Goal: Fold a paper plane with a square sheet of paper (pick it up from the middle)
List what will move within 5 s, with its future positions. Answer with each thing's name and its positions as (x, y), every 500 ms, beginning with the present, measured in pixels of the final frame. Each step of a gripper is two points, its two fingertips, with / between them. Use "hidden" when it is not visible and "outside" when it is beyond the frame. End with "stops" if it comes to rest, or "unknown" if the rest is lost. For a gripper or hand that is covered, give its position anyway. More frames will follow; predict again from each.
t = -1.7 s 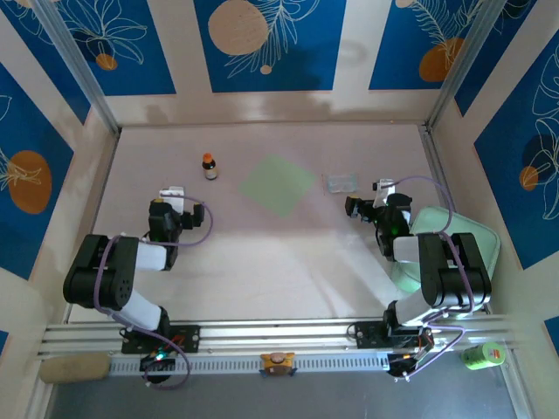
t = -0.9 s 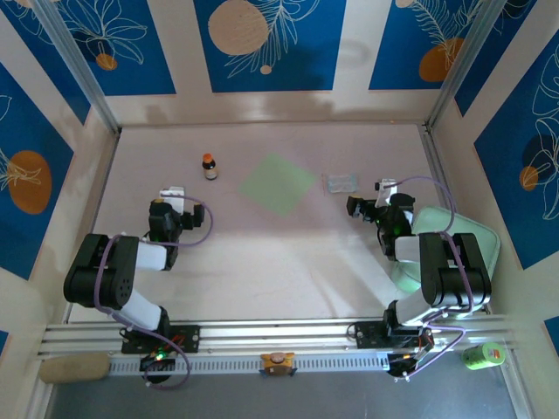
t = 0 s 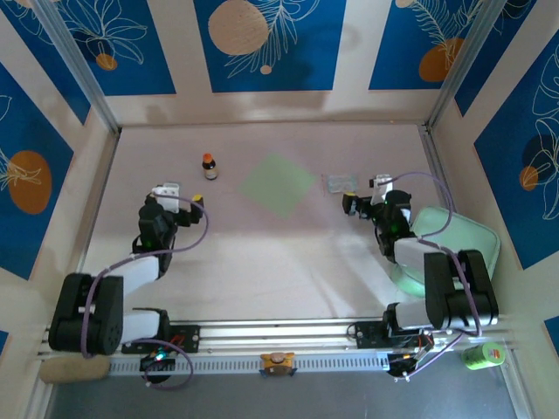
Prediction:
green square paper sheet: (277, 185) (277, 185) (277, 185) (277, 185) (275, 194) (268, 222) (266, 228) (264, 239) (263, 247) stops
robot's left gripper: (164, 193)/(195, 196) (172, 193)/(199, 187) (234, 200)/(257, 201) (262, 193)/(282, 194) (261, 205)/(282, 204) (256, 240)/(278, 235) (260, 225)/(285, 224) (257, 238)/(280, 233) (247, 246)/(276, 242) (237, 235)/(266, 236) (242, 235)/(271, 240)
robot's right gripper: (349, 194)/(378, 191) (351, 184)/(377, 190) (322, 201)/(341, 211) (317, 215)/(335, 226) (320, 218)/(338, 231) (319, 224)/(337, 237) (317, 226)/(335, 239) (319, 229)/(339, 242) (327, 229)/(351, 241) (321, 234)/(344, 247) (315, 234)/(339, 247)

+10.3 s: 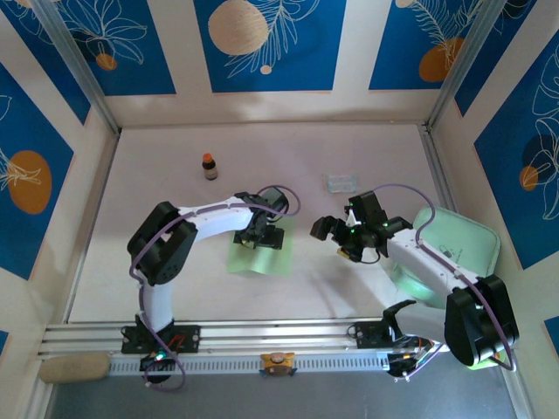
green square paper sheet: (261, 245) (262, 246) (262, 247) (263, 245) (266, 233) (273, 231) (274, 243) (271, 249) (272, 251) stops
robot's left gripper: (247, 242)/(274, 246) (248, 242)/(272, 245) (251, 242)/(271, 244) (254, 243)/(269, 243) (255, 233)/(270, 233) (263, 232)/(274, 229) (266, 240)/(274, 235) (261, 251)/(269, 246) (261, 251)/(270, 245) (261, 253)/(273, 246) (257, 256)/(272, 252)
robot's right gripper: (315, 235)/(338, 250) (314, 231)/(338, 245) (316, 229)/(339, 244) (316, 227)/(339, 243) (316, 226)/(339, 242) (317, 224)/(339, 241) (314, 223)/(336, 239) (310, 225)/(331, 238) (306, 229)/(327, 242) (304, 235)/(326, 248) (304, 235)/(326, 248)

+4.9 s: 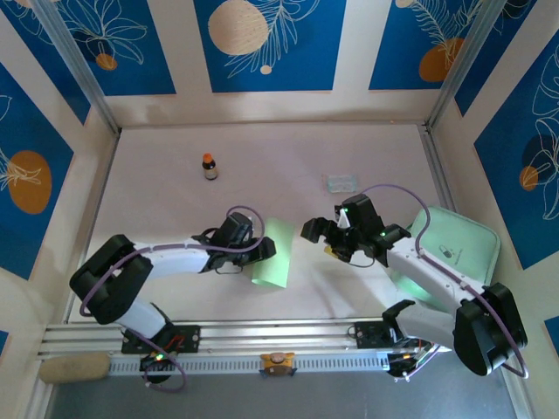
green square paper sheet: (274, 253) (280, 252) (286, 251) (289, 253) (285, 255) stops
robot's left gripper: (257, 256)/(273, 251) (258, 259)/(268, 257) (276, 256)/(284, 252) (274, 260)/(287, 255) (261, 257)/(279, 254) (257, 256)/(275, 253) (257, 256)/(275, 252) (257, 256)/(275, 253) (258, 254)/(279, 251) (260, 248)/(277, 244) (264, 255)/(280, 250)
robot's right gripper: (304, 235)/(326, 248) (303, 236)/(325, 249) (305, 235)/(327, 248) (307, 236)/(328, 250) (306, 238)/(326, 251) (303, 243)/(314, 251) (298, 253)/(304, 257) (289, 253)/(290, 254) (289, 258)/(290, 258) (291, 262)/(292, 262) (292, 262)/(292, 263)

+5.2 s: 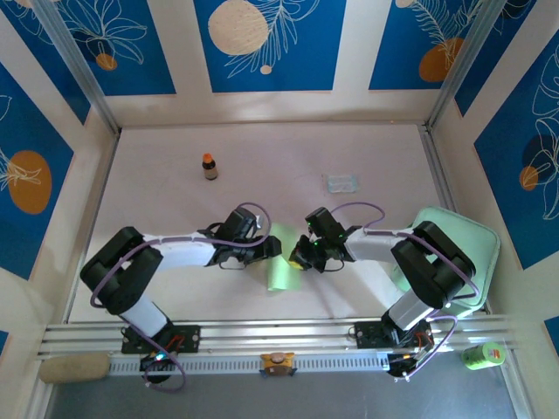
robot's right gripper: (292, 262)/(292, 263) (292, 262)/(292, 263) (292, 262)/(292, 263) (294, 251)/(300, 255) (310, 249)/(316, 253) (311, 249)/(317, 254) (311, 250)/(317, 255) (310, 251)/(316, 255) (310, 251)/(316, 255) (310, 251)/(316, 256) (310, 255)/(316, 260)

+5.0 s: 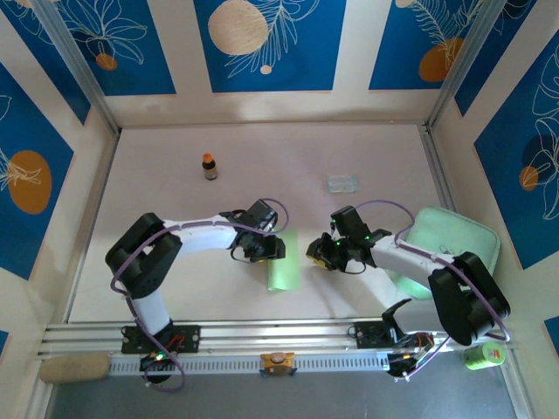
robot's left gripper: (268, 259)/(281, 257) (268, 259)/(281, 257) (267, 259)/(281, 257) (267, 259)/(281, 258) (267, 259)/(281, 258) (267, 260)/(280, 258) (268, 258)/(282, 257) (269, 236)/(278, 234) (283, 243)/(284, 243) (278, 255)/(278, 254) (277, 250)/(277, 249)
robot's right gripper: (310, 255)/(316, 260) (309, 256)/(316, 260) (309, 256)/(315, 260) (300, 255)/(300, 255) (291, 254)/(292, 254) (289, 256)/(289, 256) (290, 258)/(290, 258) (293, 253)/(293, 254) stops

